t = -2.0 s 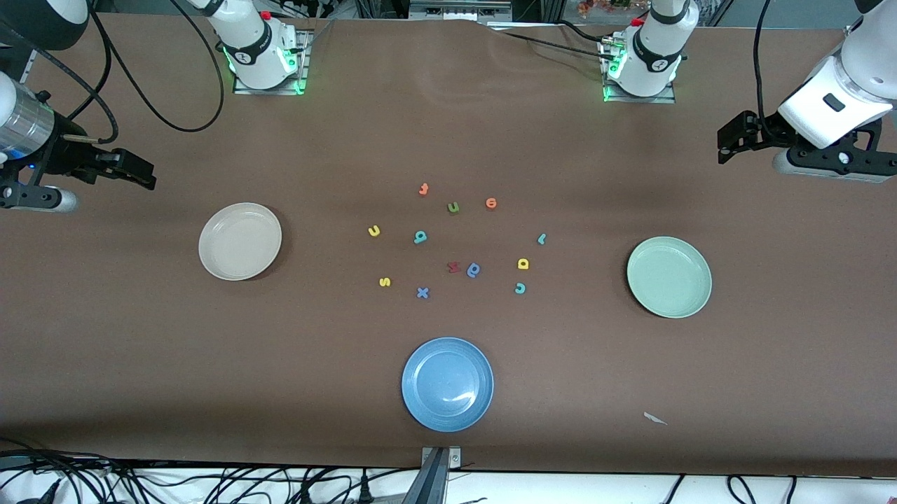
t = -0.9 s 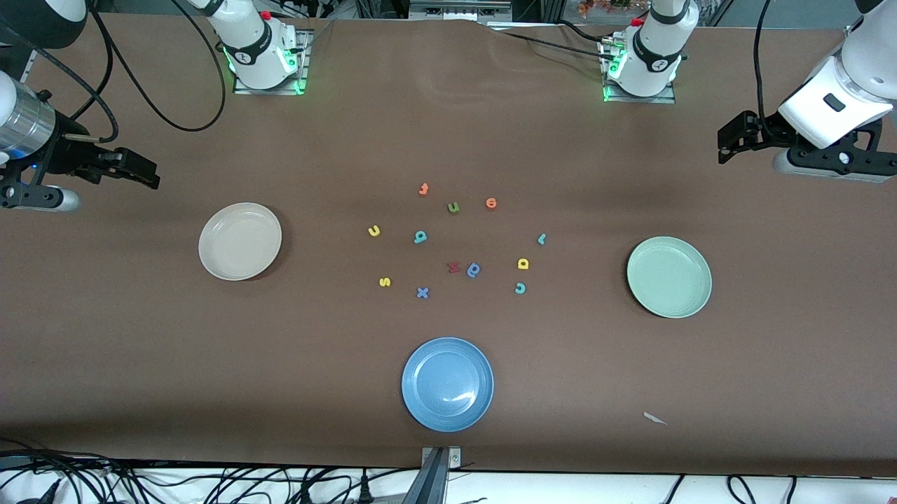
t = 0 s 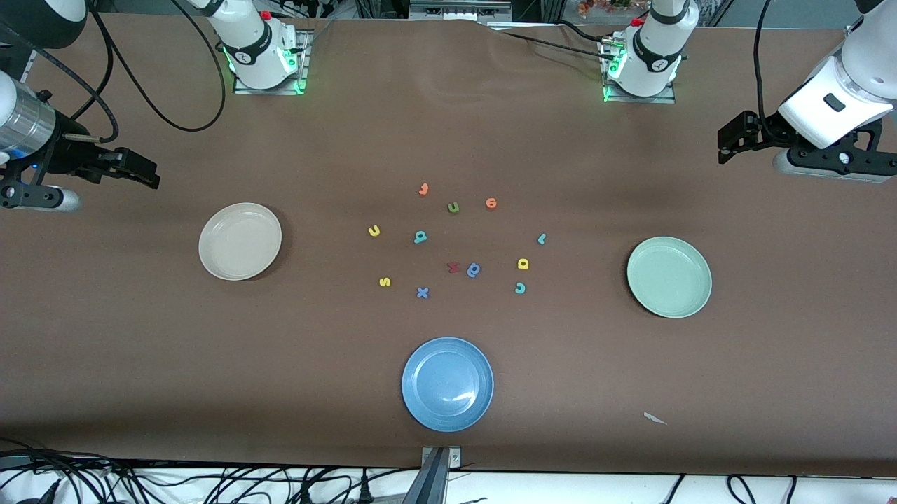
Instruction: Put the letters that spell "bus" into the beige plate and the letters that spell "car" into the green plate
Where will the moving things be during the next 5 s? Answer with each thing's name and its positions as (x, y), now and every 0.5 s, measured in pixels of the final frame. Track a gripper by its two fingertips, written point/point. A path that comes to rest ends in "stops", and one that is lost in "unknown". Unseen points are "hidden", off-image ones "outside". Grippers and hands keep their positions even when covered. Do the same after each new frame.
robot's right gripper: (103, 179)/(155, 184) (103, 179)/(155, 184) (103, 179)/(155, 184) (103, 179)/(155, 183) (103, 176)/(156, 181) (103, 176)/(155, 181) (103, 176)/(155, 181) (103, 176)/(155, 181) (103, 176)/(155, 181) (107, 176)/(159, 181) (172, 193)/(220, 200)

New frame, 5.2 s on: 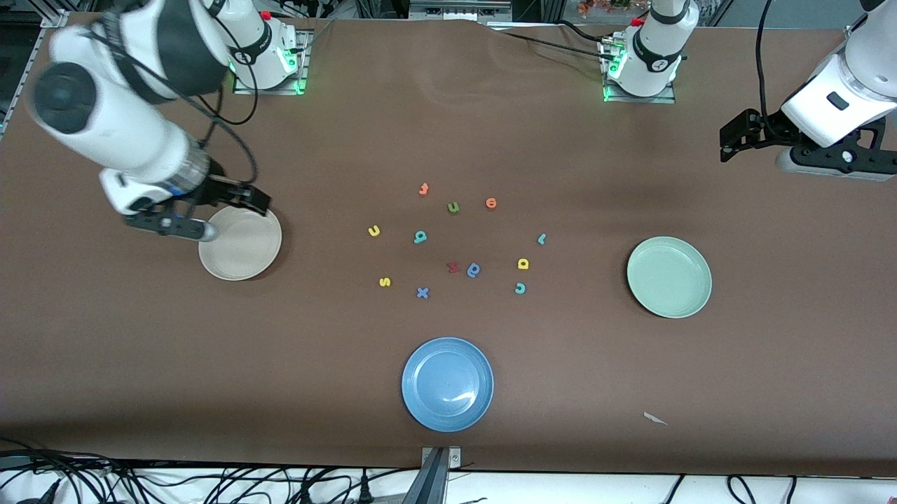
yellow letter u: (374, 231) (374, 231) (374, 231) (374, 231) (374, 231) (374, 231) (374, 231) hidden hidden (238, 226) (238, 236)
robot's left gripper: (724, 156)/(782, 163) (681, 177)/(733, 187) (637, 209)/(683, 221) (576, 233)/(617, 247) (543, 239)/(582, 252) (522, 255)/(557, 268) (503, 256)/(536, 266) (510, 259)/(533, 266) (514, 260)/(531, 265) (520, 263)/(531, 266) (580, 272)/(591, 274)
robot's right gripper: (217, 203)/(262, 212) (307, 215)/(348, 222) (346, 226)/(383, 230) (354, 226)/(388, 229) (358, 229)/(385, 231) (365, 231)/(380, 233) (368, 232)/(379, 233) (331, 241)/(343, 241) (257, 240)/(270, 239) (223, 230)/(239, 229) (222, 234)/(260, 234)

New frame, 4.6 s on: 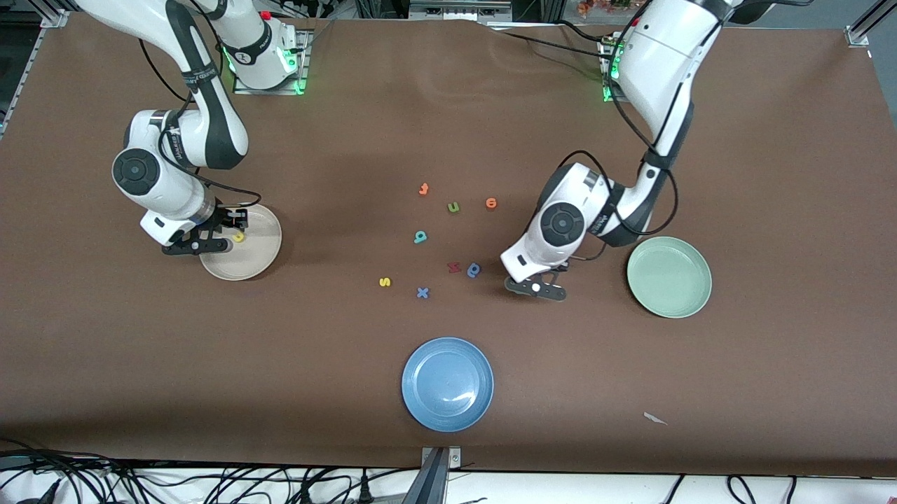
robot's left gripper: (527, 264)/(538, 266) (598, 277)/(609, 279) (644, 281)/(658, 286) (605, 270)/(641, 282) (546, 247)/(579, 260) (540, 235)/(556, 243) (536, 232)/(551, 240) (535, 235)/(548, 242) (539, 238)/(545, 241) (563, 246)/(570, 249) (643, 274)/(650, 278)
robot's right gripper: (220, 230)/(241, 229) (235, 235)/(272, 236) (311, 239)/(346, 250) (364, 237)/(397, 252) (396, 236)/(427, 252) (405, 231)/(434, 246) (406, 232)/(434, 246) (406, 236)/(432, 248) (411, 237)/(431, 246) stops

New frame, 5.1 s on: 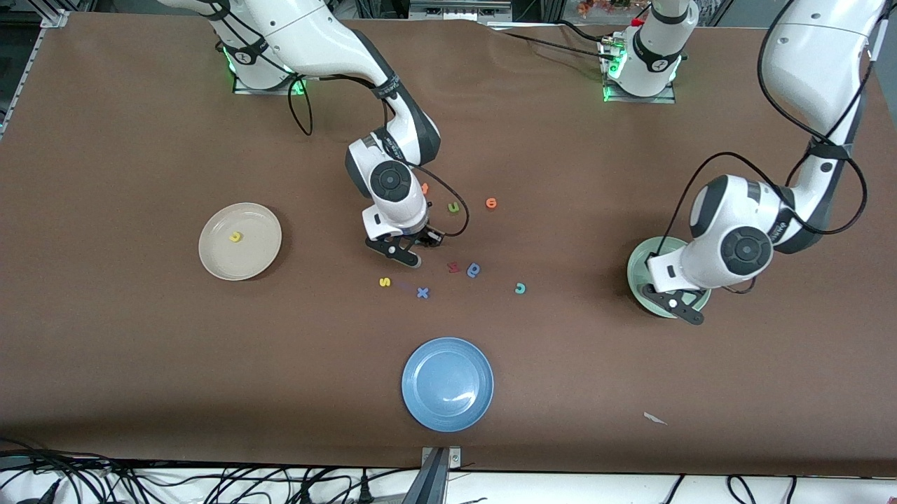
robot's left gripper: (657, 276)/(664, 280) (639, 270)/(665, 287) (558, 264)/(590, 290) (514, 278)/(535, 294) (517, 283)/(534, 293) (510, 283)/(527, 293) (512, 284)/(528, 293) (515, 286)/(524, 292) (516, 288)/(525, 293) (567, 294)/(576, 299) (644, 295)/(653, 300)
robot's right gripper: (414, 238)/(426, 244) (410, 237)/(420, 242) (347, 241)/(359, 244) (273, 239)/(285, 240) (227, 230)/(240, 230) (219, 235)/(256, 237) (277, 253)/(314, 262) (338, 272)/(372, 284) (357, 276)/(391, 286) (365, 276)/(396, 284) (371, 278)/(393, 284)

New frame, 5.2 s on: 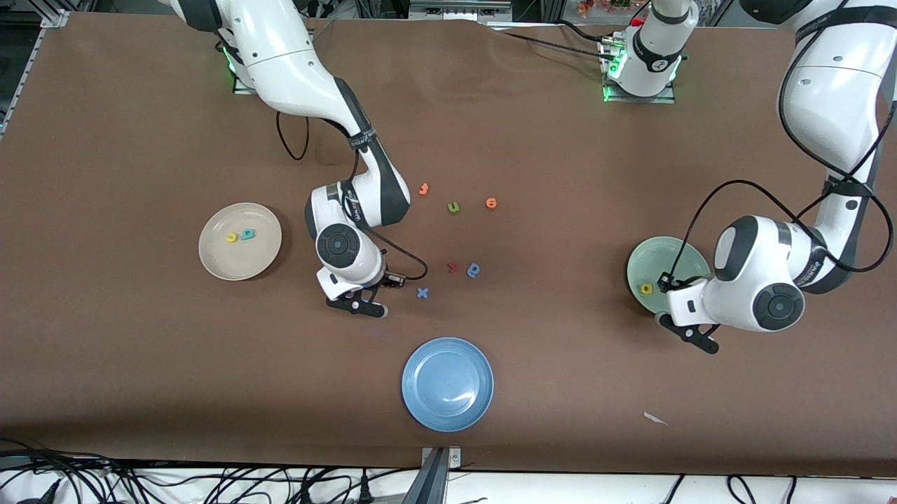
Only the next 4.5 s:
robot's left gripper: (664, 288)/(672, 293) (663, 267)/(672, 273) (676, 256)/(711, 276) (698, 222)/(746, 245) (716, 188)/(770, 208) (721, 182)/(777, 196) (726, 174)/(784, 186) stops
robot's right gripper: (373, 279)/(390, 283) (377, 281)/(388, 283) (338, 285)/(349, 286) (280, 266)/(291, 267) (234, 241)/(252, 241) (208, 232)/(246, 232) (188, 226)/(228, 227) (150, 198)/(195, 199) (99, 153)/(151, 156) (97, 154)/(148, 159)

